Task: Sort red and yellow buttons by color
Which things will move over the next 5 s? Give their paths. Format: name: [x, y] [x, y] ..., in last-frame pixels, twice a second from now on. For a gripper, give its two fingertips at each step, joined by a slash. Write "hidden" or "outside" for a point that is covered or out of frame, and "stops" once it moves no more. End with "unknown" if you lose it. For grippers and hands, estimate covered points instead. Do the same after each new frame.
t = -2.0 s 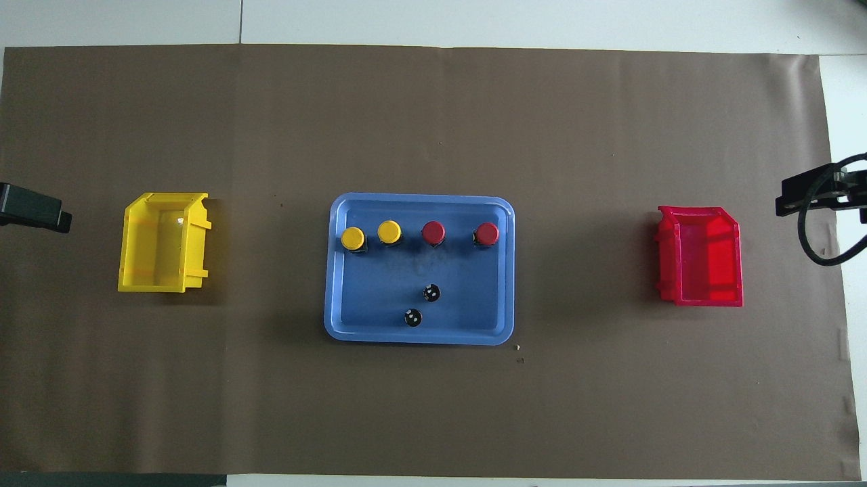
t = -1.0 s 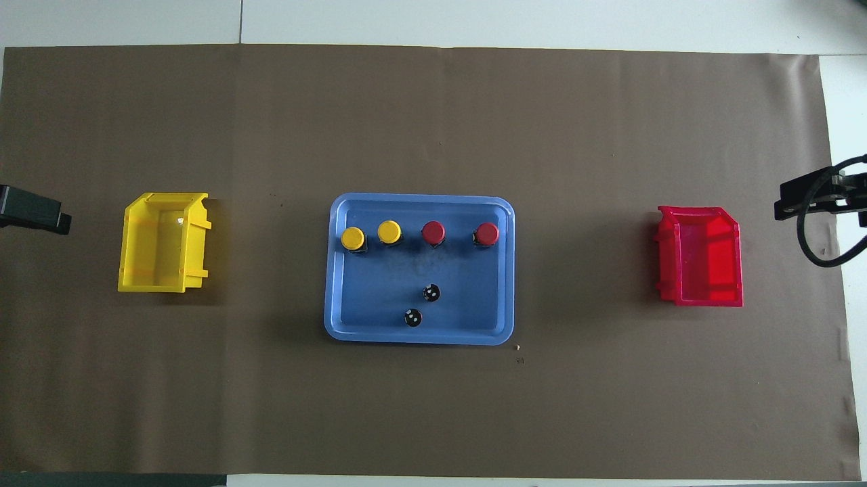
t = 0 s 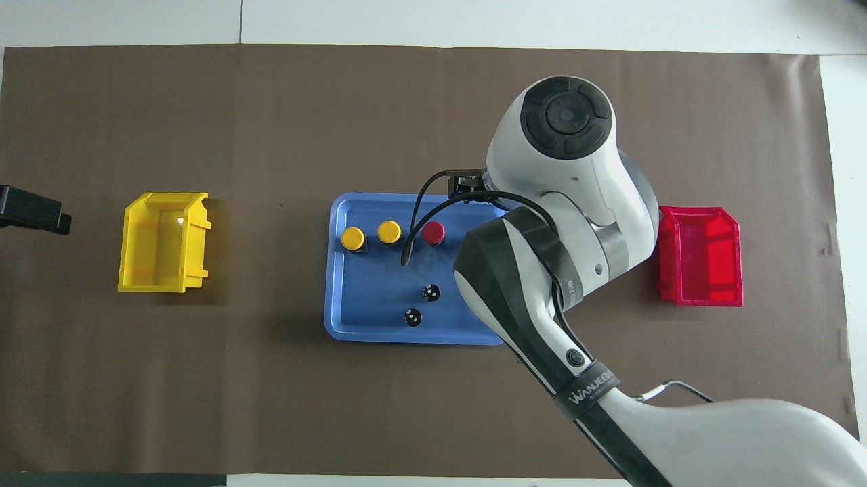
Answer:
red button: hidden [486, 234] hidden hidden [552, 209] [718, 242] [714, 264] [702, 268] [701, 275] [702, 279] hidden
yellow button: [354, 239] [354, 239] [354, 239] [354, 239] [354, 239] [354, 239] [354, 239] [354, 239] [323, 237] [232, 228] [154, 232]
robot's left gripper: [60, 224]/outside [60, 224]/outside [60, 224]/outside [65, 230]/outside [229, 211]/[164, 218] [353, 220]/[308, 229] [359, 223]/[317, 232] [369, 235]/[330, 243] [358, 237]/[337, 241] [253, 221]/[227, 224] [138, 224]/[112, 225]
robot's right gripper: [534, 198]/[478, 196] [522, 223]/[472, 221] [511, 235]/[470, 235] [508, 234]/[478, 234] [562, 204]/[537, 204] [752, 237]/[726, 242] [744, 251]/[721, 256] [721, 259]/[699, 262] [716, 270]/[694, 274] [720, 272]/[693, 278] [742, 231]/[701, 240]

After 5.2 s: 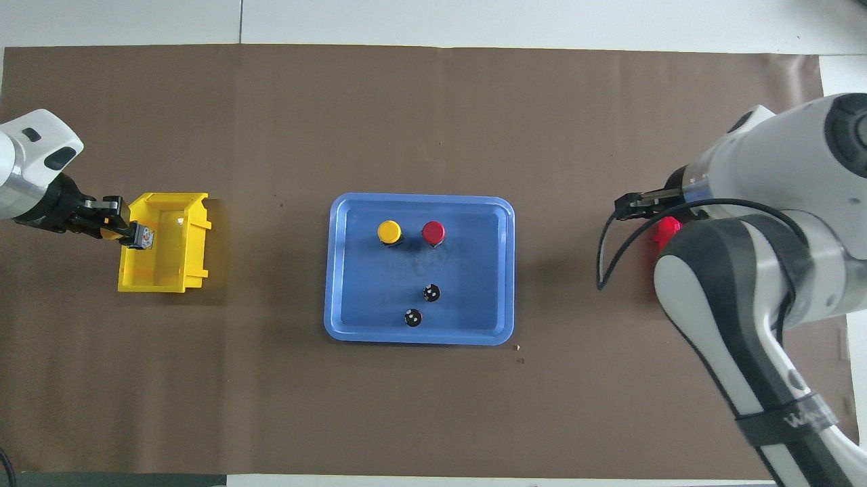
red button: [432, 233] [432, 233] [432, 233] hidden hidden hidden [737, 232] [722, 242] [710, 240] [704, 238] [702, 241]
yellow button: [129, 235] [150, 256] [158, 264] [157, 265] [157, 265] [157, 265] hidden [157, 265] [157, 265] hidden [157, 265]
yellow button: [389, 233] [389, 233] [389, 233] [389, 233] [389, 233] [389, 233] [389, 233] [389, 233] [389, 233] hidden [163, 196]
robot's left gripper: [125, 228]/[99, 230] [147, 256]/[123, 257] [161, 263]/[139, 265] [171, 263]/[131, 265] [146, 241]/[90, 244] [175, 223]/[113, 221] [377, 221]/[326, 227] [416, 223]/[368, 231] [398, 234]/[374, 238] [347, 213]/[325, 217] [135, 194]/[112, 193]
robot's right gripper: [671, 209]/[629, 213] [487, 205]/[447, 200] [468, 214]/[431, 211] [460, 227]/[424, 225] [456, 231]/[431, 230] [528, 203]/[504, 203] [767, 221]/[740, 225] [752, 231]/[728, 236] [739, 230]/[716, 234] [723, 229]/[701, 233] [718, 234]/[696, 238]

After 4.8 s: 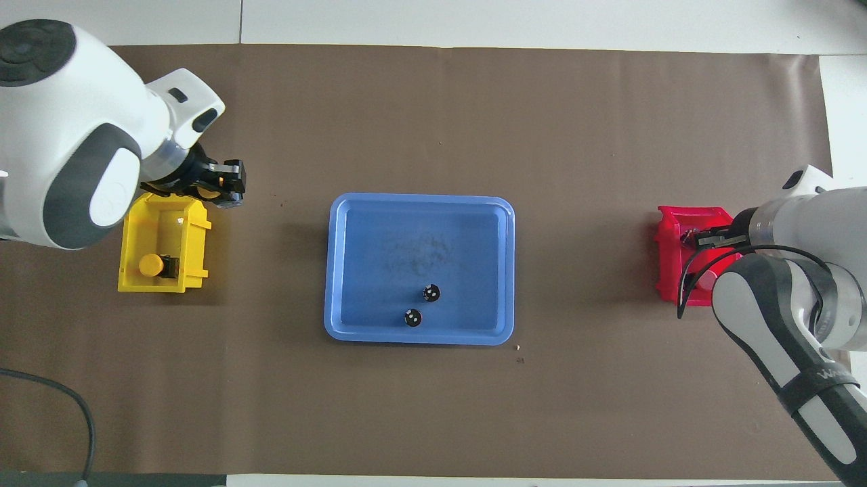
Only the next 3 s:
yellow button: [219, 193] [124, 202] [156, 219] [162, 226] stops
robot's left gripper: [218, 192]/[194, 193] [125, 201]/[103, 199] [152, 220]/[131, 218] [167, 230]/[147, 228] [171, 230]/[142, 226] [145, 203]/[89, 195] [83, 193]/[14, 185]
robot's right gripper: [720, 231]/[698, 235] [724, 233]/[692, 239] [789, 216]/[730, 226] outside/[815, 234] outside/[814, 219] stops

